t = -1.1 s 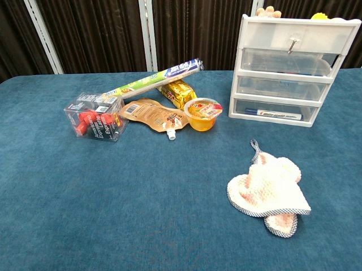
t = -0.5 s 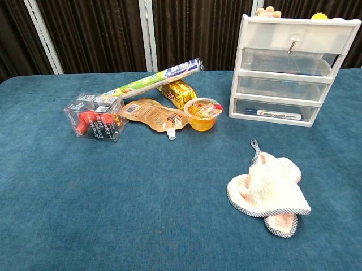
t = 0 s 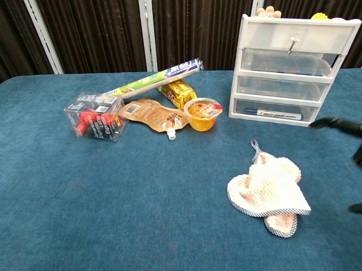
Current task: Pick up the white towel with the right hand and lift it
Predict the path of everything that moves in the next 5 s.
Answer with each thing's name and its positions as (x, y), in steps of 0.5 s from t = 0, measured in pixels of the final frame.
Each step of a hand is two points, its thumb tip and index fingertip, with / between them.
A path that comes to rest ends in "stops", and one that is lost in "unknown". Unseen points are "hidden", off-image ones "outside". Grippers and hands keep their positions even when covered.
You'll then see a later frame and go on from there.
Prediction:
white towel with checkered trim: (270, 190) (270, 190) (266, 193) (251, 175) (262, 100) (301, 52) (312, 34) (312, 32) (315, 35) (305, 62) (286, 99)
right five-fingered robot hand: (350, 208)/(310, 125) (301, 231)/(271, 164) (281, 219)/(269, 178) (262, 193)/(257, 159) (271, 117)/(275, 82) (299, 63)/(317, 32) (308, 42)/(331, 13) (308, 40)/(331, 10) (311, 42)/(335, 13) (307, 69)/(323, 38) (300, 105)/(305, 71)

